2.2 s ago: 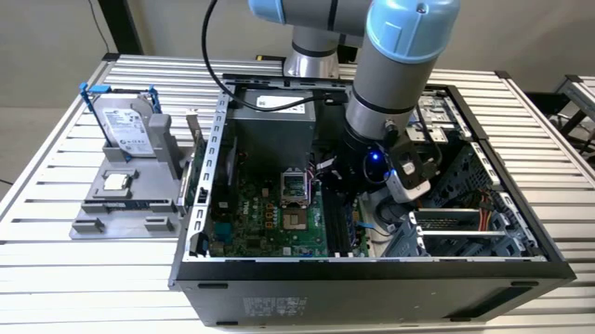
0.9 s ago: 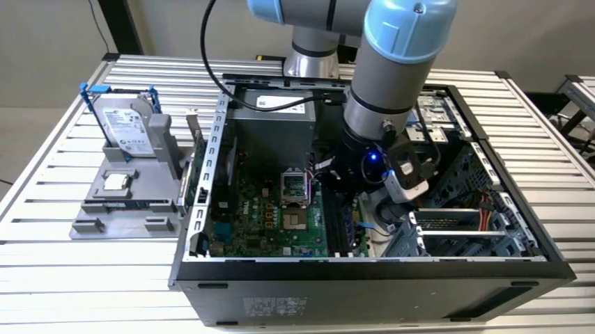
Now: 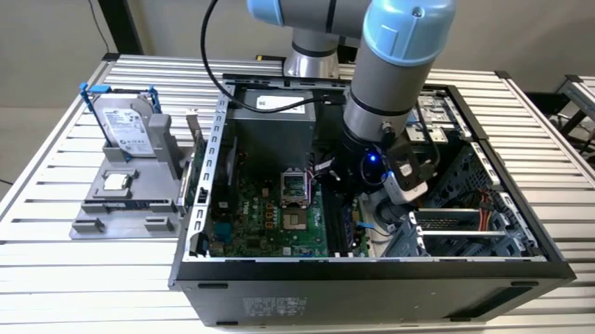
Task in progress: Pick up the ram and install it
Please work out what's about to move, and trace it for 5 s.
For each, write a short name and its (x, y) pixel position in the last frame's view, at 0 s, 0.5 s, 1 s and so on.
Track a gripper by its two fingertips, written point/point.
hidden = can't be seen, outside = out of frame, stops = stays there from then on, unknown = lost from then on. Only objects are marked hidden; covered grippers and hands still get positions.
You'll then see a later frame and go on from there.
gripper: (345, 203)/(345, 203) (345, 205)/(345, 205) (344, 206)/(344, 206) (344, 206)/(344, 206) (370, 202)/(321, 202) (373, 196)/(323, 196) (375, 191)/(324, 190) (348, 195)/(348, 195) stops

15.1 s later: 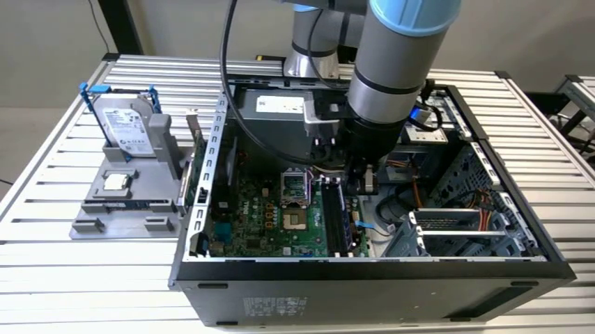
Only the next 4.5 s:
gripper: (349, 193)/(349, 193) (349, 194)/(349, 194) (349, 198)/(349, 198) (348, 203)/(348, 203) (347, 206)/(347, 206) (347, 205)/(347, 205) (350, 197)/(350, 197) (353, 189)/(353, 189) (356, 180)/(356, 180) (359, 171)/(359, 171)

